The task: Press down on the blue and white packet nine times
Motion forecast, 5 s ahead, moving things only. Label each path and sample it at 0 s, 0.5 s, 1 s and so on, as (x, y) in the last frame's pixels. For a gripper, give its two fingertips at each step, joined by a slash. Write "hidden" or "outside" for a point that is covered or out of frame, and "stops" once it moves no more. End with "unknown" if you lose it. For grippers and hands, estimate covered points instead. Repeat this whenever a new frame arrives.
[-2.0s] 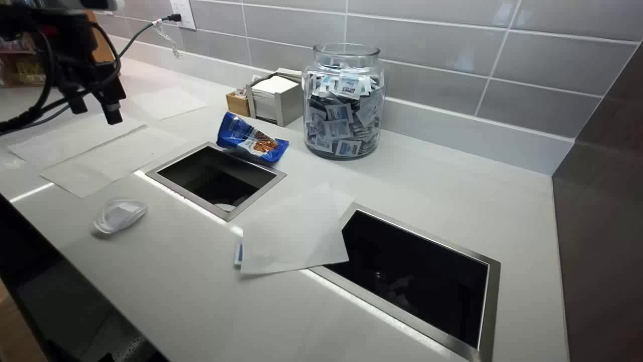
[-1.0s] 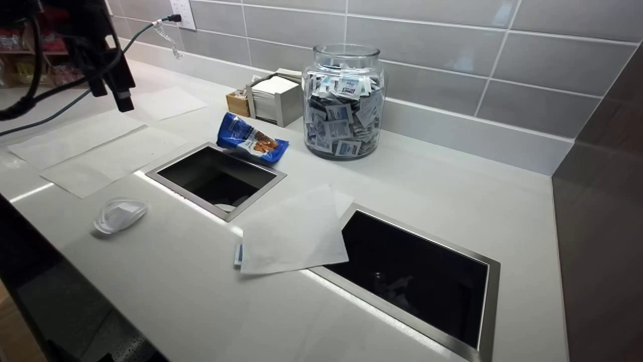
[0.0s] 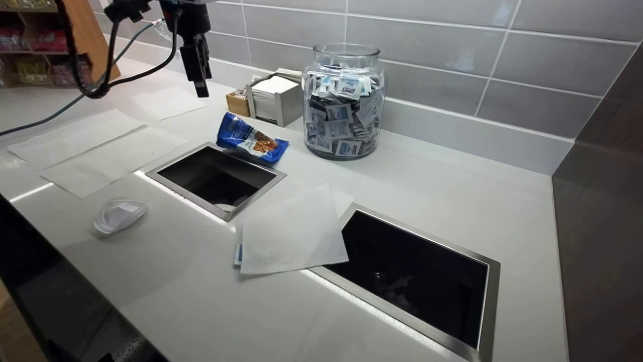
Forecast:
blue and white snack packet: (251, 139) (251, 139) (251, 139) (251, 140) (250, 141) (253, 143) (258, 143) (262, 143) stops
gripper: (205, 97)/(207, 79) (211, 99)/(214, 81) (229, 113)/(230, 98) (239, 114)/(239, 111) (244, 125)/(244, 125) (247, 133)/(247, 133) (253, 135)/(253, 135) (258, 142)/(258, 142) (261, 138)/(261, 137) (259, 114)/(259, 113) (265, 123)/(265, 123)

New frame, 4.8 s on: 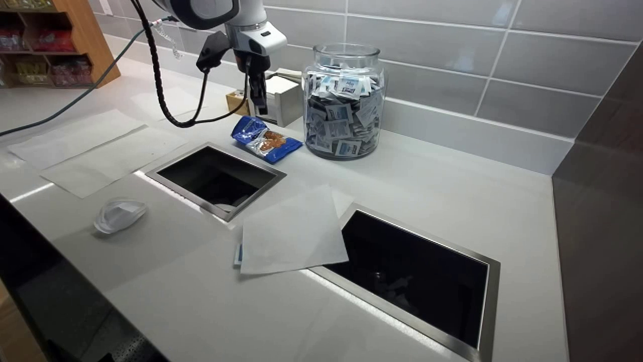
gripper: (264, 114)/(264, 114) (264, 137)/(264, 137) (264, 150)/(264, 150) (265, 148)/(265, 148) (267, 122)/(267, 122) (277, 121)/(277, 121) (275, 140)/(275, 140) (274, 143)/(274, 143) (267, 143)/(267, 143) (266, 124)/(266, 124) (273, 129)/(273, 129)

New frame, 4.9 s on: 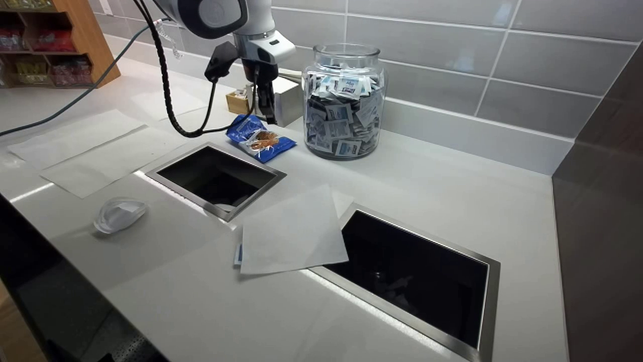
gripper: (272, 124)/(272, 123) (269, 143)/(269, 143) (267, 149)/(267, 149) (265, 133)/(265, 133) (256, 120)/(256, 120) (255, 139)/(255, 139) (256, 138)/(256, 138) (257, 123)/(257, 123) (251, 138)/(251, 138) (257, 140)/(257, 140) (258, 151)/(258, 151)

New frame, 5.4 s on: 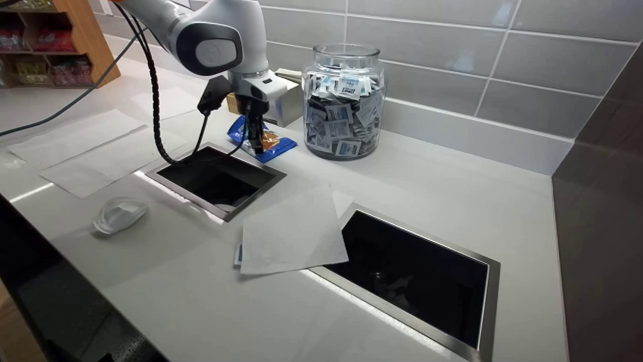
gripper: (260, 153)/(260, 153) (261, 135)/(261, 135) (270, 129)/(270, 129) (273, 143)/(273, 143) (274, 142)/(274, 142) (269, 125)/(269, 125) (261, 123)/(261, 122) (257, 139)/(257, 139) (257, 139)/(257, 138) (257, 126)/(257, 126) (252, 132)/(252, 132)

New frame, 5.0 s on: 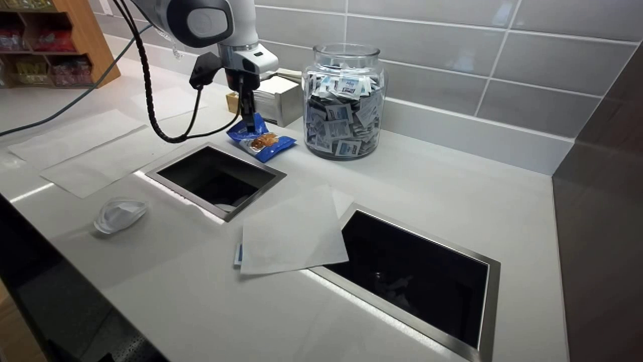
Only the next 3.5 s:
gripper: (252, 132)/(252, 132) (261, 142)/(261, 142) (261, 149)/(261, 149) (264, 153)/(264, 153) (265, 143)/(265, 143) (262, 122)/(262, 118) (252, 119)/(255, 104) (239, 116)/(248, 98)

